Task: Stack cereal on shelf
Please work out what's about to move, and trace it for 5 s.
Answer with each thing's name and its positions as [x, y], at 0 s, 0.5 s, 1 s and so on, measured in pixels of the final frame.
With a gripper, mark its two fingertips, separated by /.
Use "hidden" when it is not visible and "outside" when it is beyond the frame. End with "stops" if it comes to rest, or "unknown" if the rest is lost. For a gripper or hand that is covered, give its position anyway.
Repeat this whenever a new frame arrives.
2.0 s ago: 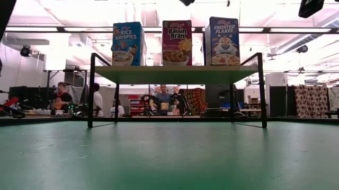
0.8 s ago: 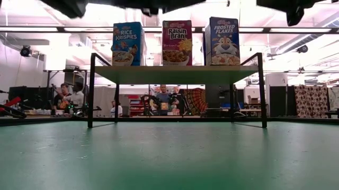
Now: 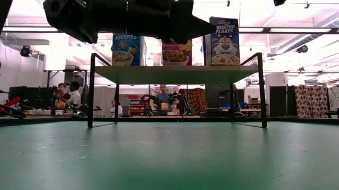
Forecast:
robot's left gripper: [210, 25]/[210, 25] [189, 17]/[189, 17] outside outside outside outside outside stops
robot's right gripper: outside [232, 7]/[232, 7] [223, 32]/[223, 32] [217, 48]/[217, 48] [215, 50]/[215, 50] [211, 22]/[211, 22] [206, 11]/[206, 11] [207, 27]/[207, 27] [209, 34]/[209, 34] [210, 35]/[210, 35] [207, 26]/[207, 26]

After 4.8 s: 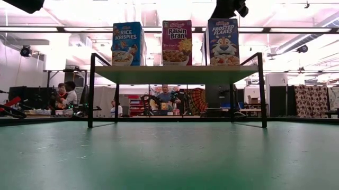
robot's left gripper: outside outside outside outside outside outside outside outside [53, 18]/[53, 18] stops
robot's right gripper: [208, 26]/[208, 26] [205, 34]/[205, 34] [203, 44]/[203, 44] [202, 44]/[202, 44] [204, 26]/[204, 26] [228, 13]/[228, 13] [251, 24]/[251, 24] [268, 24]/[268, 24] [266, 39]/[266, 39] stops

